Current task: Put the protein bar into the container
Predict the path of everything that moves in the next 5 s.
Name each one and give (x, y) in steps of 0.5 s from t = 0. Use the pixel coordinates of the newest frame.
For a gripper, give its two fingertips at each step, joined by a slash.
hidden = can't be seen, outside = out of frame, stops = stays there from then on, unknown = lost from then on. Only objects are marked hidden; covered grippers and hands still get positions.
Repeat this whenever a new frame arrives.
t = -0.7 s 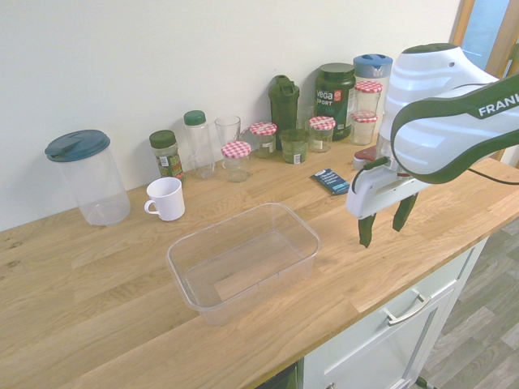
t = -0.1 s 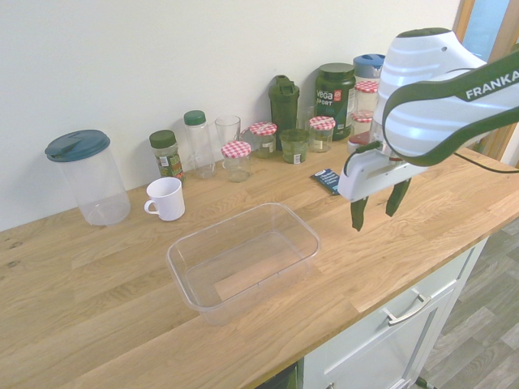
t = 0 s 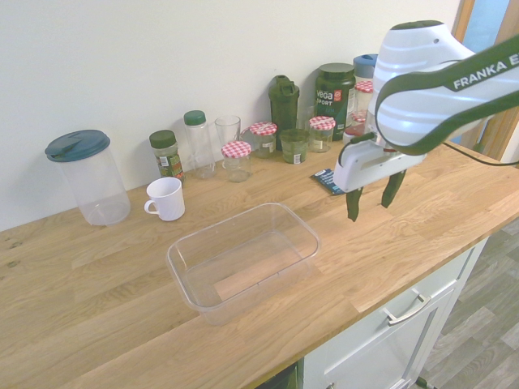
blue protein bar: (332, 182) (332, 182) (332, 182) (332, 182) (332, 182) (332, 182) (333, 182) (335, 174) (328, 172) (307, 186) (281, 206)
robot gripper: (354, 220)/(384, 207) (346, 209)/(375, 196) (338, 198)/(366, 185) (332, 191)/(359, 179) (330, 193)/(355, 181) (328, 194)/(351, 183) (330, 192)/(346, 183) (333, 183)/(346, 175) (327, 184)/(342, 174) (306, 200)/(321, 188) (281, 220)/(295, 207)

